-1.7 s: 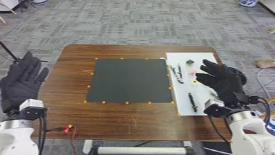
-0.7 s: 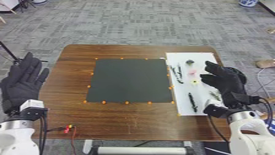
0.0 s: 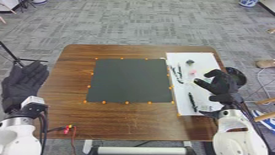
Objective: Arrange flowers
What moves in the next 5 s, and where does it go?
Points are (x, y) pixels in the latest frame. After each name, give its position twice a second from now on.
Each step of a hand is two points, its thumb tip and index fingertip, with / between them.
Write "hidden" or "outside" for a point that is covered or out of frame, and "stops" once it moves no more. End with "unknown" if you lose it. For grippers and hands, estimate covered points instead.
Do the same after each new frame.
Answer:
narrow dark green sprig: (193, 102) (193, 102) hidden hidden hidden hidden (167, 77) hidden hidden hidden hidden
left robot hand: (16, 66)/(37, 61) (21, 63)/(40, 57) (25, 61)/(43, 54) (30, 59)/(47, 52) (34, 58)/(50, 50) (27, 59)/(44, 53) (15, 62)/(36, 57) (4, 75)/(26, 62) (0, 81)/(20, 63) (0, 80)/(19, 60) (0, 75)/(21, 56)
right robot hand: (195, 81)/(205, 75) (189, 96)/(203, 83) (187, 103)/(199, 88) (186, 104)/(195, 89) (185, 105)/(190, 91) (177, 96)/(181, 85) (163, 83)/(167, 76) (133, 75)/(137, 68) (114, 82)/(117, 75) (105, 89)/(108, 82) (102, 91)/(105, 84)

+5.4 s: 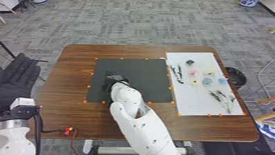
left robot hand: (0, 69)/(21, 53) (0, 63)/(23, 50) (1, 61)/(24, 49) (3, 57)/(28, 46) (10, 55)/(34, 45) (42, 53)/(62, 46) (51, 50)/(69, 44) (54, 52)/(72, 45) (50, 53)/(69, 45) (46, 53)/(66, 45) (43, 54)/(63, 46)
right robot hand: (103, 89)/(106, 82) (103, 91)/(106, 83) (99, 90)/(107, 79) (101, 89)/(110, 76) (107, 84)/(118, 70) (137, 72)/(145, 63) (181, 78)/(189, 71) (203, 86)/(214, 78) (212, 92)/(223, 84) (217, 98)/(225, 90) (221, 104)/(228, 96)

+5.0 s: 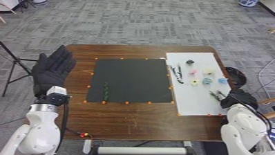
branching leafy green sprig: (223, 100) (221, 92) (195, 77) (147, 75) (127, 85) (125, 88) (123, 91) stops
left robot hand: (43, 54)/(63, 46) (33, 55)/(54, 46) (18, 59)/(40, 50) (16, 62)/(38, 53) (20, 60)/(41, 51) (21, 60)/(43, 51) (23, 61)/(44, 51) (18, 61)/(41, 54) (19, 61)/(43, 53) (21, 62)/(43, 54) (30, 58)/(51, 50)
right robot hand: (221, 104)/(228, 96) (220, 97)/(226, 91) (196, 82)/(202, 77) (150, 78)/(154, 72) (128, 86)/(132, 78) (127, 87)/(131, 79) (125, 87)/(129, 79) (131, 94)/(134, 85) (127, 96)/(130, 87) (125, 97)/(129, 87) (142, 89)/(148, 80)

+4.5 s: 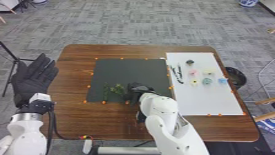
forked dark green sprig: (177, 74) (177, 74) (177, 74) (177, 74) (177, 73) (179, 72) (176, 70) (155, 82) (150, 92) stops
left robot hand: (21, 62)/(43, 54) (30, 58)/(51, 50) (39, 54)/(59, 47) (46, 52)/(65, 45) (48, 53)/(67, 46) (48, 55)/(67, 48) stops
right robot hand: (125, 97)/(129, 87) (142, 89)/(148, 80) (160, 81)/(167, 72) (171, 78)/(177, 69) (177, 78)/(177, 71) (175, 76)/(178, 70) (171, 71)/(177, 65) (151, 85)/(155, 77) (148, 95)/(150, 87) (145, 95)/(147, 86) (143, 95)/(147, 84)

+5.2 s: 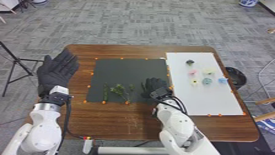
white flower with yellow centre: (195, 82) (195, 82) (195, 82) (195, 82) (195, 82) (193, 83) (169, 81) (119, 74) (99, 86) (92, 87) hidden
left robot hand: (48, 56)/(66, 49) (45, 55)/(64, 49) (42, 55)/(61, 48) (40, 55)/(60, 48) (39, 56)/(59, 48) (38, 56)/(57, 48) (31, 61)/(51, 53) (23, 69)/(44, 63) (12, 68)/(36, 62) (15, 61)/(37, 53) (16, 61)/(38, 54)
right robot hand: (142, 95)/(147, 83) (168, 88)/(171, 77) (194, 81)/(194, 71) (194, 85)/(192, 77) (194, 87)/(192, 80) (192, 86)/(192, 80) (168, 81)/(168, 75) (119, 74)/(117, 68) (98, 86)/(94, 79) (92, 87)/(87, 79) (90, 91)/(84, 81)

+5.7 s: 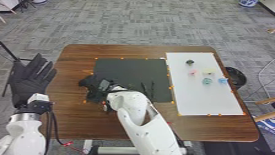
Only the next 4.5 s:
left robot hand: (18, 62)/(39, 54) (17, 63)/(37, 55) (17, 65)/(36, 55) (18, 65)/(37, 56) (18, 65)/(38, 56) (19, 66)/(39, 56) (19, 66)/(40, 57) (19, 66)/(40, 58) (23, 65)/(44, 57) (39, 57)/(56, 49)
right robot hand: (88, 96)/(80, 84) (85, 101)/(77, 92) (83, 104)/(78, 97) (84, 102)/(80, 93) (85, 100)/(81, 90) (89, 100)/(87, 92) (90, 99)/(88, 89) (91, 97)/(89, 85) (121, 74)/(123, 65) (164, 65)/(167, 56)

